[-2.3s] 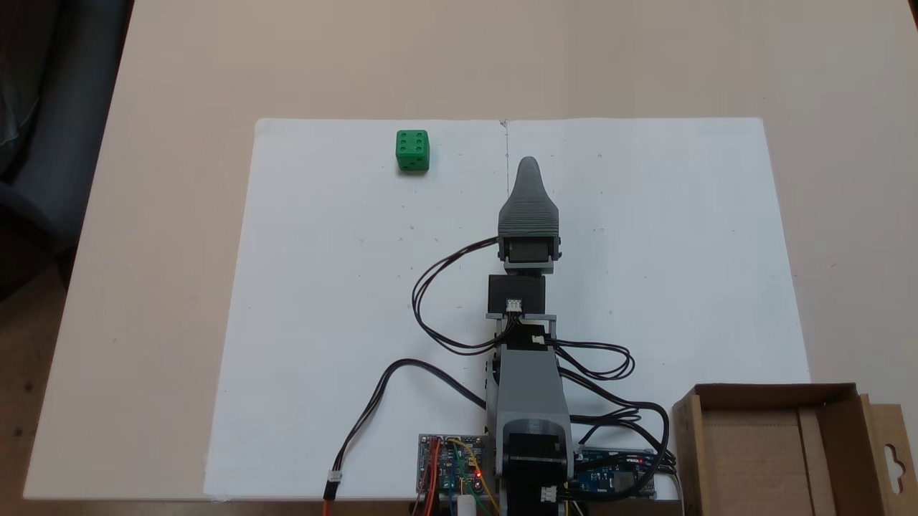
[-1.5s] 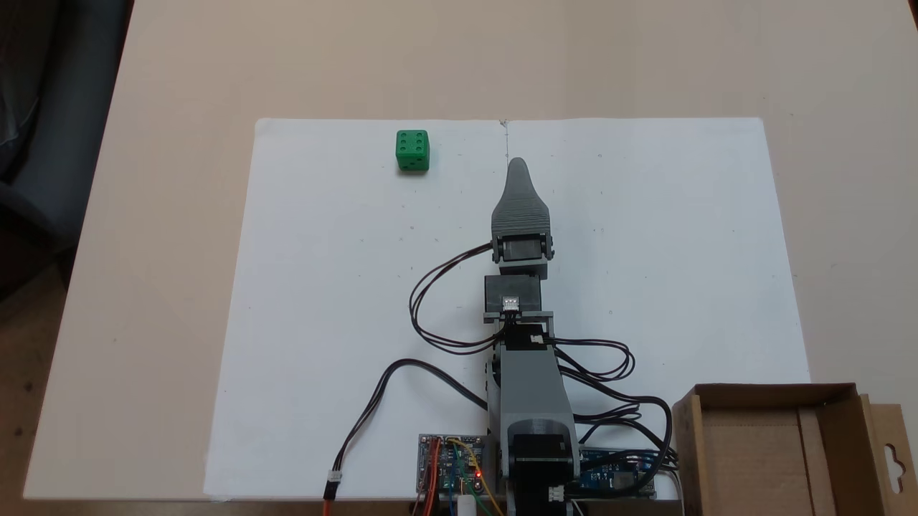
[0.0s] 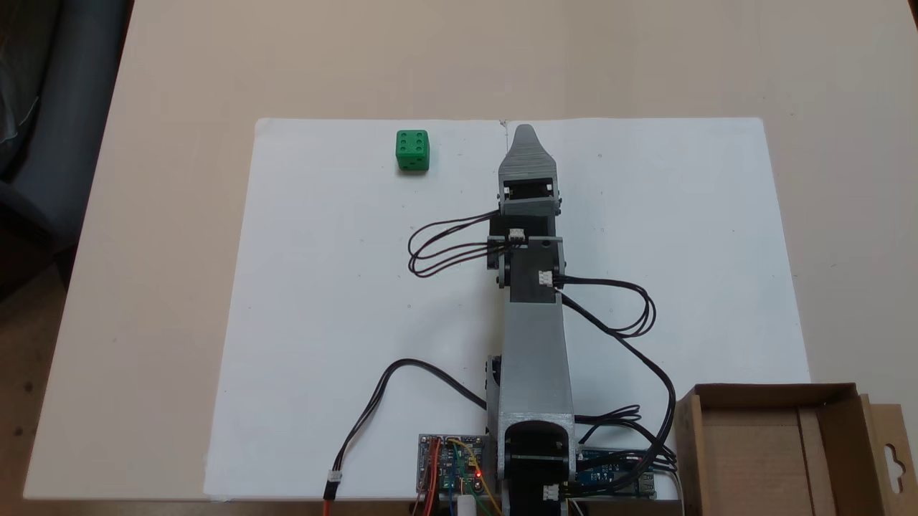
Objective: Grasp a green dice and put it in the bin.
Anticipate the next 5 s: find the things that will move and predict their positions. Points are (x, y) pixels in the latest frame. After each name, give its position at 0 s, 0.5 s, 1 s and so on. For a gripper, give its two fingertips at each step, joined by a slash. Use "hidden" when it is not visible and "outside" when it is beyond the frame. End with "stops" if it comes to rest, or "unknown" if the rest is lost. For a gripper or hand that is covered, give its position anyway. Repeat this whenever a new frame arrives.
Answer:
gripper: (521, 90)/(522, 133) (527, 55)/(527, 114) (529, 107)/(527, 165) (535, 73)/(529, 132) (487, 65)/(484, 123) (395, 54)/(399, 111) (362, 90)/(362, 141) (376, 70)/(368, 122) (358, 61)/(351, 112) (375, 37)/(364, 87) (371, 48)/(362, 96)

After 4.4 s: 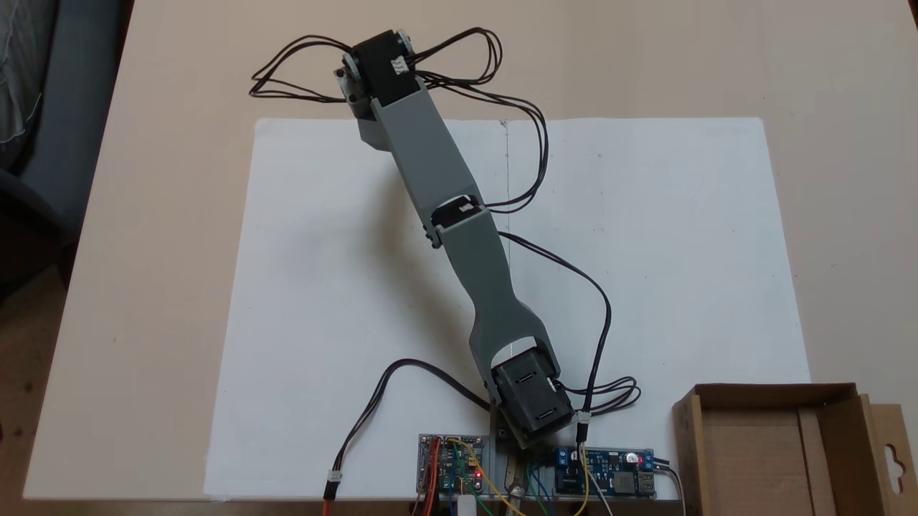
gripper: (372, 42)/(362, 92) (372, 45)/(362, 93) (377, 59)/(368, 105) (390, 59)/(379, 104) (394, 64)/(383, 109) (394, 72)/(383, 116) (395, 82)/(385, 124) (400, 102)/(390, 142) (395, 120)/(390, 141) (380, 108)/(376, 130) (375, 121)/(375, 147)

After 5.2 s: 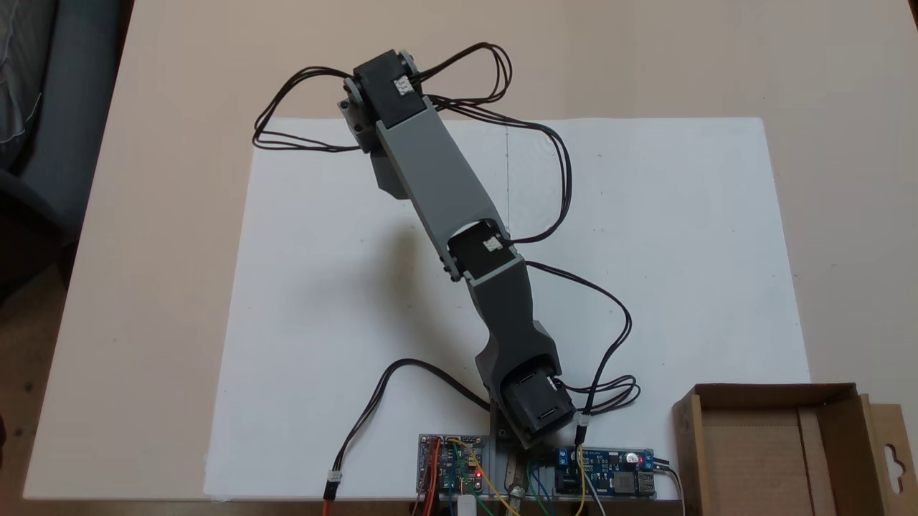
gripper: (378, 118)/(378, 144) (462, 84)/(458, 111) (605, 99)/(595, 125) (717, 145)/(698, 168) (811, 239)/(782, 255) (856, 336)/(822, 347) (858, 427)/(825, 434) (893, 451)/(856, 459) outside/(867, 460) (902, 371)/(837, 396) (813, 193)/(768, 241)

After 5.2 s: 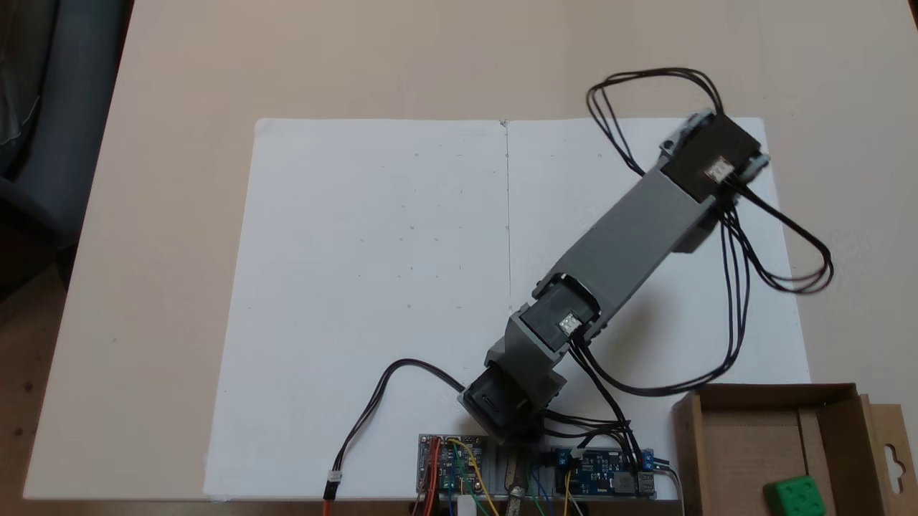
gripper: (740, 133)/(710, 188) (560, 66)/(557, 124) (508, 111)/(511, 162) (510, 65)/(511, 120) (520, 49)/(519, 98) (528, 83)/(525, 122) (527, 143)/(524, 168) (527, 166)/(524, 168) (531, 187)/(528, 172) (531, 187)/(528, 172) unknown

